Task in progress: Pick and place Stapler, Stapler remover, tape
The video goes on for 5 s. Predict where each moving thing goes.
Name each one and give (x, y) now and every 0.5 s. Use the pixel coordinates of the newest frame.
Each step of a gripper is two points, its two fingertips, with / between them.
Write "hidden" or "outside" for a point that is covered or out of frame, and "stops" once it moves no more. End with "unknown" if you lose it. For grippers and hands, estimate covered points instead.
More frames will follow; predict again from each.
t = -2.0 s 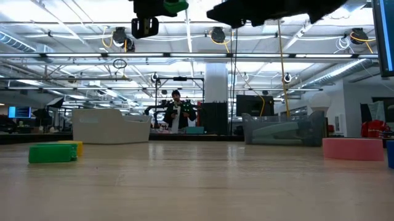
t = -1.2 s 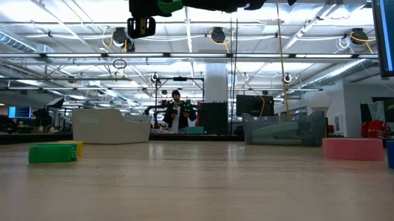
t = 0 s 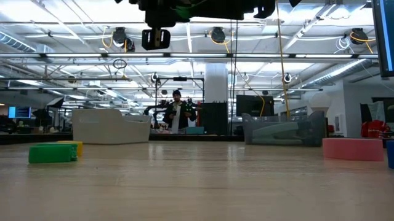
green staple remover: (187, 10) (188, 10) (187, 9) (187, 8) (189, 11) (192, 17) (202, 39) (224, 80) (245, 98) (250, 105) (255, 111)
robot's left gripper: (186, 19)/(188, 8) (186, 18)/(188, 7) (184, 15)/(185, 4) (184, 17)/(185, 7) (184, 28)/(186, 2) (176, 35)/(179, 1) (161, 44)/(164, 11) (157, 62)/(160, 36) (157, 68)/(160, 45) (160, 73)/(163, 55) (164, 72)/(167, 53)
robot's right gripper: (192, 11)/(185, 11) (192, 14)/(187, 15) (191, 7)/(187, 8) (190, 6)/(187, 7) (191, 7)/(188, 8) (192, 15)/(190, 15) (202, 41)/(199, 41) (228, 86)/(227, 85) (250, 96)/(250, 95) (265, 110)/(264, 109) (261, 116)/(259, 115)

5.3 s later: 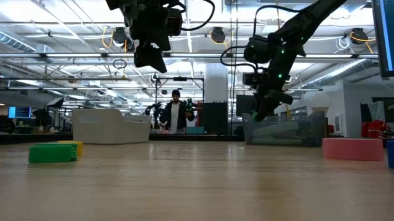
green staple remover: (257, 115) (259, 117) (259, 122) (259, 126) (259, 128) (259, 131) stops
robot's left gripper: (164, 72)/(168, 53) (172, 68)/(175, 49) (184, 67)/(190, 52) (193, 63)/(201, 51) (194, 62)/(202, 50) (193, 62)/(202, 50) (194, 58)/(200, 42) (141, 79)/(141, 71) (116, 97)/(104, 96) (99, 105)/(78, 99) (81, 137)/(57, 138)
robot's right gripper: (258, 120)/(257, 119) (260, 121)/(259, 120) (260, 124)/(258, 123) (258, 124)/(257, 122) (258, 124)/(257, 122) (260, 120)/(258, 118) (259, 62)/(259, 65) (278, 45)/(277, 51) (282, 43)/(281, 49) stops

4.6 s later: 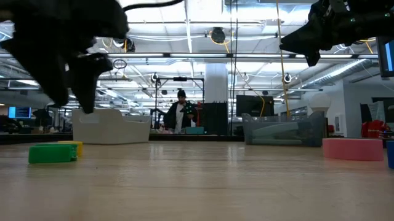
yellow staple remover: (70, 149) (70, 149) (70, 149) (72, 149) (81, 142) (141, 86) (177, 45) (198, 14) (207, 1) stops
robot's left gripper: (92, 112)/(68, 107) (78, 148)/(50, 151) (72, 155)/(47, 161) (64, 156)/(52, 159) (62, 156)/(51, 159) (127, 111)/(124, 109) (200, 24)/(201, 12) (209, 9)/outside (210, 7)/outside (210, 7)/outside (210, 10)/outside
robot's right gripper: (281, 41)/(280, 47) (281, 41)/(280, 47) (281, 42)/(280, 47) (281, 42)/(280, 47) (281, 42)/(280, 47) (279, 35)/(276, 41) (269, 11)/(263, 17) outside/(231, 2) outside outside/(210, 1) outside

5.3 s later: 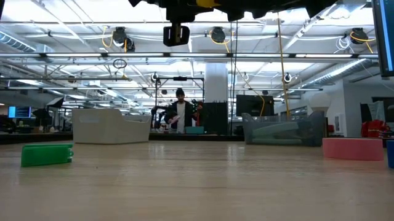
yellow staple remover: (207, 2) (209, 5) (211, 13) (223, 50) (251, 91) (260, 108) (260, 120) (258, 125) stops
robot's left gripper: (210, 11)/outside (210, 12)/outside (209, 22)/outside (186, 50)/(189, 25) (183, 64)/(186, 43) (184, 66)/(187, 48) (193, 64)/(197, 48) (198, 61)/(201, 45) (197, 61)/(201, 45) (168, 73)/(168, 59) (108, 90)/(99, 74)
robot's right gripper: outside/(212, 0) outside/(212, 2) (215, 7)/(212, 10) (222, 49)/(221, 49) (255, 91)/(255, 89) (262, 112)/(261, 110) (259, 122)/(259, 120) (258, 122)/(257, 120) (258, 121)/(258, 118) (256, 67)/(256, 68) (275, 29)/(274, 33)

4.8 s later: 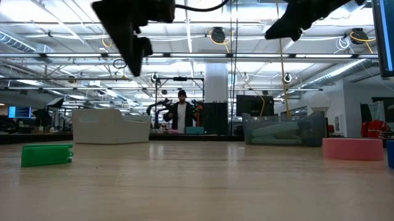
green staple remover: (47, 155) (47, 155) (47, 155) (47, 155) (47, 155) (47, 155) (62, 140) (102, 101) (141, 61) (176, 22) (190, 7)
robot's left gripper: (137, 75)/(128, 60) (83, 100)/(76, 81) (61, 127)/(51, 115) (29, 160)/(19, 159) (45, 160)/(39, 164) (32, 162)/(20, 167) (28, 163)/(16, 168) (31, 164)/(24, 167) (138, 75)/(140, 65) (183, 29)/(186, 15) (189, 16)/(192, 1)
robot's right gripper: (267, 35)/(267, 39) (278, 25)/(277, 29) (278, 25)/(277, 29) (278, 25)/(277, 29) (278, 25)/(277, 29) (278, 25)/(277, 29) (278, 25)/(277, 29) (278, 25)/(277, 29) (283, 14)/(279, 19) (267, 17)/(260, 20) (237, 8)/(230, 9)

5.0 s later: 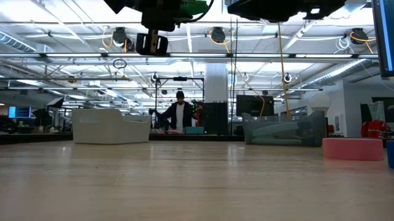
green staple remover: (190, 7) (196, 2) (198, 4) (198, 5) (198, 5) (200, 10) (209, 25) (227, 50) (246, 76) (283, 95) (307, 112)
robot's left gripper: (189, 16)/(192, 1) (194, 12)/outside (195, 13)/outside (195, 14)/outside (195, 14)/outside (195, 17)/(197, 3) (195, 26)/outside (171, 59)/(178, 29) (161, 77)/(170, 53) stops
robot's right gripper: (237, 8)/(230, 9) outside outside (207, 0)/(199, 2) (205, 2)/(201, 3) (205, 9)/(201, 9) (204, 16)/(201, 17) (208, 32)/(205, 32) (242, 75)/(241, 73) (288, 95)/(286, 94) (313, 115)/(310, 113)

